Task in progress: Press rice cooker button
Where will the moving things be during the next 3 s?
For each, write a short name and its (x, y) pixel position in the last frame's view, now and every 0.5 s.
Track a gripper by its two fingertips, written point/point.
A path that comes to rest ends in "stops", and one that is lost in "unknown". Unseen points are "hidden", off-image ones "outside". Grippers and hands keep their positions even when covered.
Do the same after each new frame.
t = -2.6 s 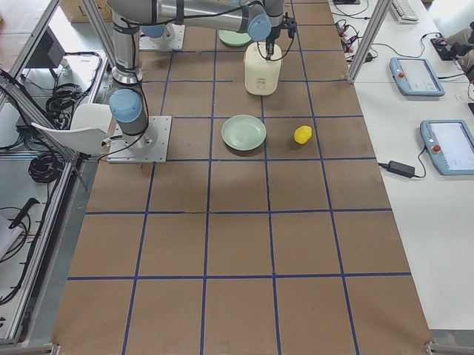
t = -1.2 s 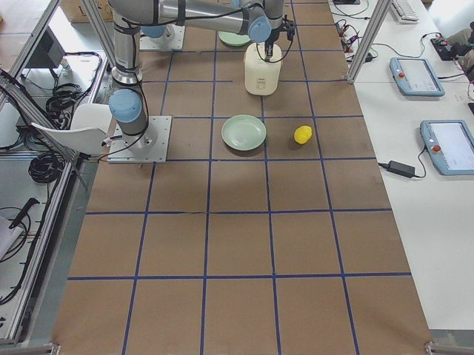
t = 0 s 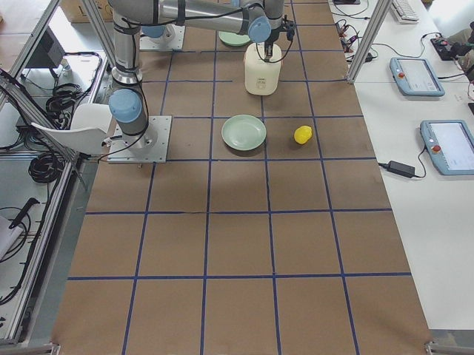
cream rice cooker: (262, 70) (262, 67) (263, 65) (263, 62) (263, 57) stops
robot gripper: (267, 62)/(267, 61) (268, 55)/(268, 54) (268, 48)/(268, 47) (272, 42)/(272, 42) (277, 48)/(277, 48) (271, 61)/(271, 61) (268, 68)/(268, 67)

